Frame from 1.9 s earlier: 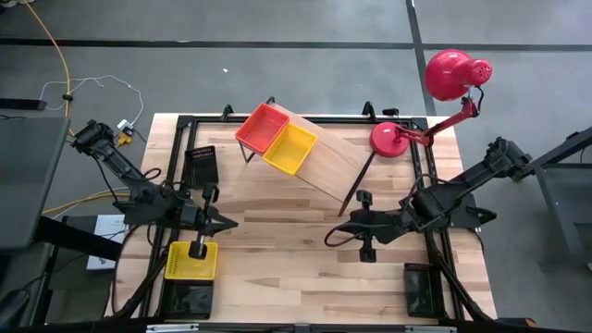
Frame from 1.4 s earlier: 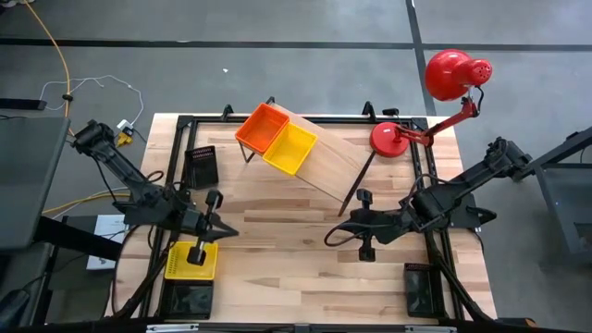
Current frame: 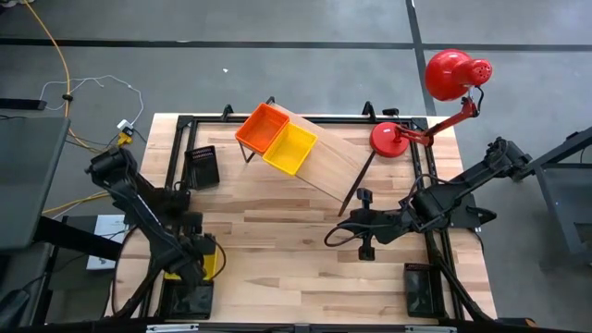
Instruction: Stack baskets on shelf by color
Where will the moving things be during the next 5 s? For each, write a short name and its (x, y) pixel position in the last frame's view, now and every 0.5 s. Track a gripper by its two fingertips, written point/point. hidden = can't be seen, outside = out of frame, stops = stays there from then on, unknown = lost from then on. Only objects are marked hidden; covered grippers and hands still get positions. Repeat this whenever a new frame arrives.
yellow plastic basket: (191, 261) (204, 255) (216, 249) (238, 215) (265, 163) (284, 138) (290, 151) stops
robot's left gripper: (198, 233)/(196, 245) (196, 236)/(195, 244) (203, 241)/(203, 242) (248, 192)/(248, 192) (269, 137)/(269, 137) (274, 134)/(274, 134) (275, 140)/(276, 140) (273, 138)/(278, 143) (272, 129)/(276, 133) (281, 131)/(281, 131) (281, 134)/(281, 134)

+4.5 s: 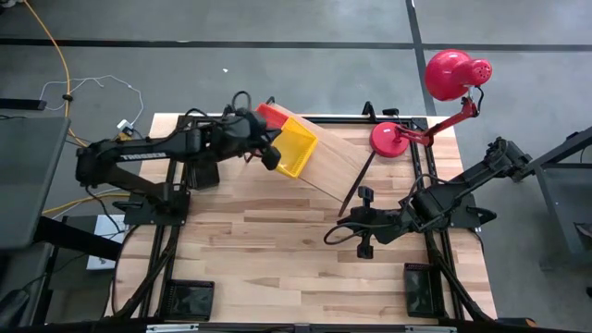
robot's left gripper: (281, 131)/(281, 131) (281, 134)/(281, 134) (280, 134)/(280, 134) (278, 132)/(278, 132) (273, 146)/(273, 149) (277, 175)/(275, 188) (280, 161)/(277, 171) (273, 154)/(272, 161) (274, 160)/(273, 160) (276, 172)/(276, 172) (279, 167)/(279, 167)

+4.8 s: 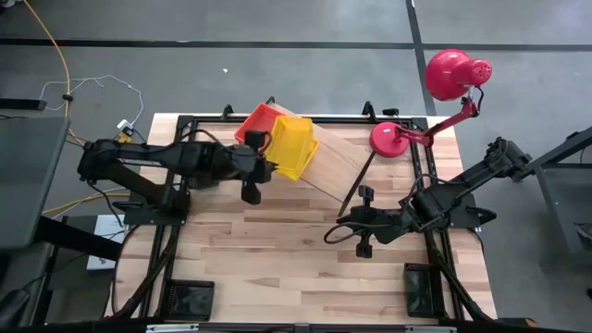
yellow plastic basket: (290, 143) (291, 149) (292, 155) (290, 162) (290, 162) (292, 151) (293, 142) stops
robot's left gripper: (277, 165)/(277, 165) (278, 169)/(278, 169) (278, 172)/(277, 174) (281, 169)/(280, 178) (280, 211)/(279, 211) (287, 183)/(287, 183) (283, 163)/(283, 163) (278, 198)/(278, 198) (248, 224)/(248, 224) stops
robot's right gripper: (337, 222)/(337, 222) (337, 222)/(337, 222) (337, 222)/(337, 222) (337, 222)/(337, 222) (337, 222)/(337, 222) (338, 222)/(338, 222) (338, 222)/(338, 222) (337, 222)/(337, 222) (337, 222)/(337, 222) (337, 223)/(337, 223) (381, 248)/(381, 248)

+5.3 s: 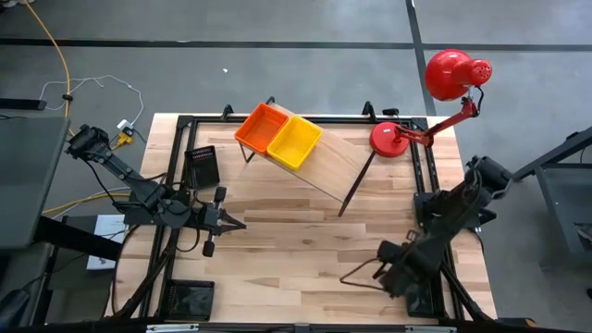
black plastic basket: (425, 290) (414, 292) (404, 294) (394, 296) (355, 235) (326, 184) (332, 174) (334, 171) (332, 170) (329, 166) (328, 164)
robot's right gripper: (400, 268)/(404, 259) (421, 272)/(426, 256) (419, 265)/(422, 253) (400, 271)/(400, 270) (334, 229)/(334, 229) (340, 161)/(340, 161) (345, 152)/(345, 152) (346, 150)/(346, 150) (344, 152)/(344, 152) (343, 151)/(348, 145) (354, 163)/(358, 155)

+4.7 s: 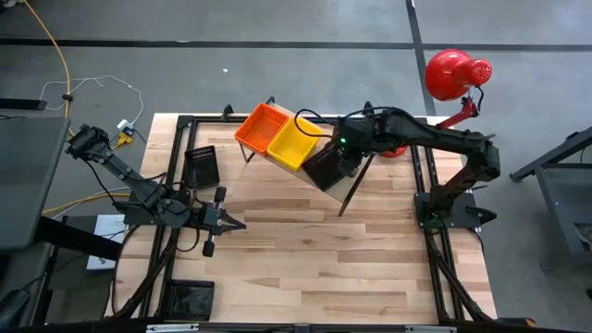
robot's right gripper: (346, 152)/(350, 144) (359, 174)/(360, 170) (357, 167)/(357, 167) (356, 156)/(356, 156) (360, 169)/(360, 169) (356, 162)/(356, 162) (361, 155)/(361, 155) (365, 172)/(365, 172) (368, 189)/(368, 189) (371, 210)/(371, 210) (359, 211)/(359, 211)

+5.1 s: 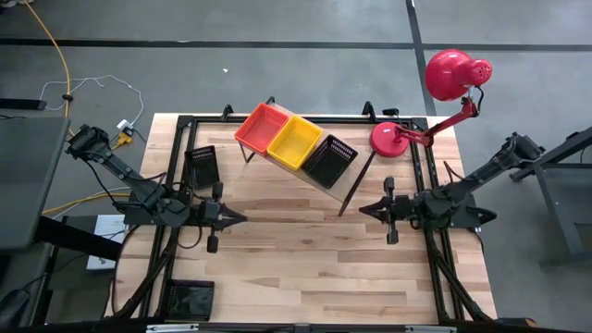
black plastic basket: (202, 167) (202, 167) (202, 167) (202, 167) (202, 167) (202, 167) (199, 187) (236, 204) (277, 210) (325, 172) (329, 146)
robot's left gripper: (247, 219)/(247, 219) (234, 201)/(236, 211) (212, 182)/(218, 193) (214, 180)/(220, 190) (208, 182)/(214, 192) (204, 184)/(210, 192) (208, 204)/(208, 204) (216, 244)/(216, 244) (260, 233)/(260, 234) (308, 190)/(308, 190) (312, 168)/(312, 168)

